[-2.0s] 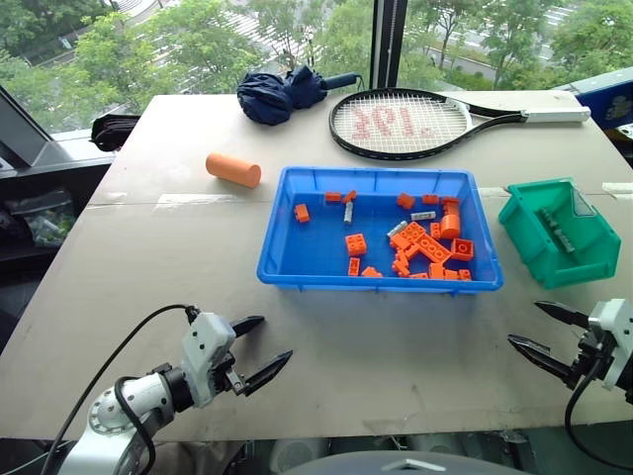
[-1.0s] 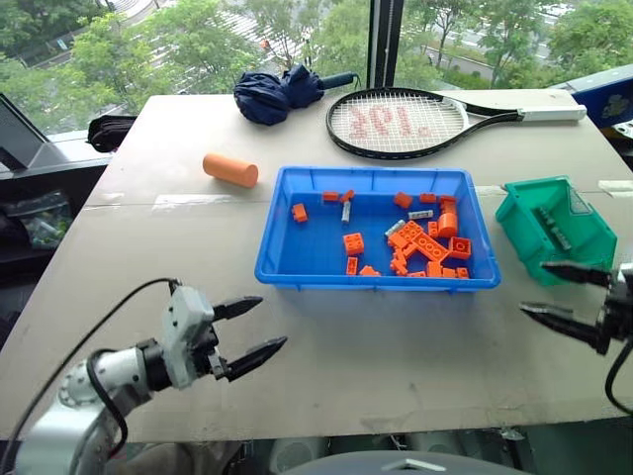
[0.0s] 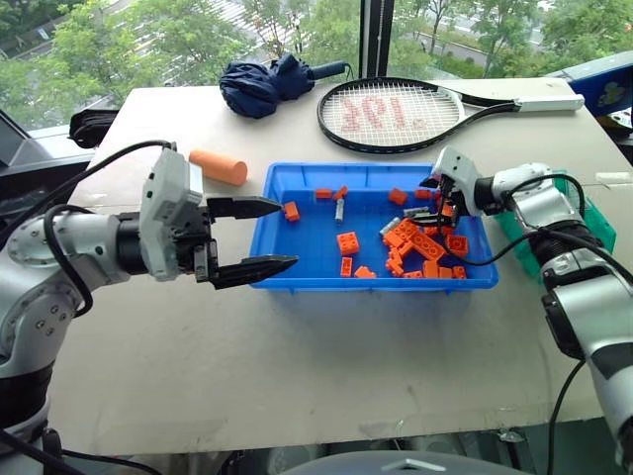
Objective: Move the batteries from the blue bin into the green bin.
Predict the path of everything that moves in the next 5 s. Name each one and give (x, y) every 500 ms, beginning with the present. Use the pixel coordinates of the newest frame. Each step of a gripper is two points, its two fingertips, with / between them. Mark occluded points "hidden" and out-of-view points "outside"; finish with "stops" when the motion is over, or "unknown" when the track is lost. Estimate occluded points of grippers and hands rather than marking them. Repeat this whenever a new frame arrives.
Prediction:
grey battery: (415, 211) (415, 205) (415, 200) (413, 196) (408, 200) (409, 211) (427, 208) (505, 210) (556, 208) hidden hidden
left gripper: (283, 207)/(299, 258) (284, 207)/(300, 258) (284, 208)/(302, 258) (285, 208)/(303, 258) (284, 206)/(302, 257) (281, 208)/(301, 257) (287, 202)/(306, 252) (312, 181)/(330, 234) (328, 171)/(343, 226) (277, 189)/(297, 238) (250, 196)/(275, 243)
right gripper: (419, 184)/(408, 218) (419, 188)/(409, 217) (419, 192)/(411, 216) (419, 191)/(410, 211) (408, 193)/(400, 215) (409, 200)/(399, 217) (425, 204)/(418, 212) (500, 207)/(493, 212) (548, 205)/(541, 208) (429, 191)/(426, 218) (381, 197)/(381, 231)

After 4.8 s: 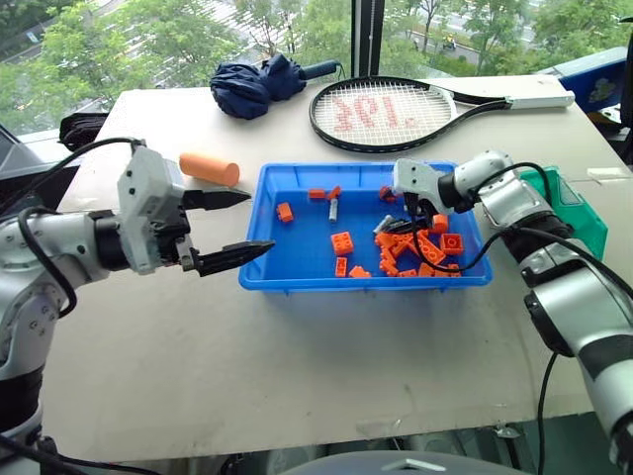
grey battery: (383, 225) (380, 225) (386, 203) (429, 180) (550, 181) (563, 218) (557, 233) (554, 231) (551, 230) hidden (555, 232)
grey battery: (333, 210) (332, 211) (334, 210) (337, 210) (341, 209) (339, 209) (338, 209) (335, 209) (340, 205) (412, 183) (521, 192)
left gripper: (251, 196)/(276, 242) (247, 197)/(273, 243) (259, 188)/(285, 235) (283, 176)/(307, 223) (334, 160)/(351, 210) (312, 165)/(332, 212) (243, 180)/(270, 219) (219, 185)/(249, 224) (224, 182)/(254, 222) (274, 166)/(300, 214) (355, 152)/(372, 211)
right gripper: (382, 196)/(382, 231) (380, 198)/(380, 231) (386, 189)/(385, 207) (429, 176)/(425, 184) (557, 172)/(542, 184) (531, 178)/(507, 199) (412, 167)/(389, 195) (342, 184)/(323, 211) (341, 196)/(330, 213) (414, 183)/(407, 190) (522, 187)/(514, 193)

